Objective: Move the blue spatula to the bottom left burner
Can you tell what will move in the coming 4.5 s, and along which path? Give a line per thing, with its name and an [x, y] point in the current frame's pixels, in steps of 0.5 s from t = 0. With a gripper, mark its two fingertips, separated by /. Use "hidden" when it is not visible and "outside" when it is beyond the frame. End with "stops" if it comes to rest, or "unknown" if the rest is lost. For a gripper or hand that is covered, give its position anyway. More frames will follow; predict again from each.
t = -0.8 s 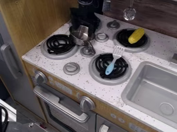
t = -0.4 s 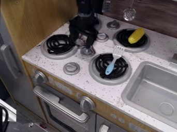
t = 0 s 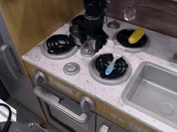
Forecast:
spatula with blue handle and white head: [114, 60] [114, 60] [116, 62] [117, 63] [102, 53] [84, 41] [65, 28] [46, 27] [52, 34] [57, 37]
black robot gripper: [82, 43]/[97, 52] [94, 52]/[109, 63] [95, 64]/[109, 74] [97, 72]/[110, 83] [85, 64]/[97, 73] [70, 52]/[79, 58] [54, 41]/[61, 44] [35, 40]/[41, 42] [40, 47]/[46, 50] [44, 51]/[49, 53]

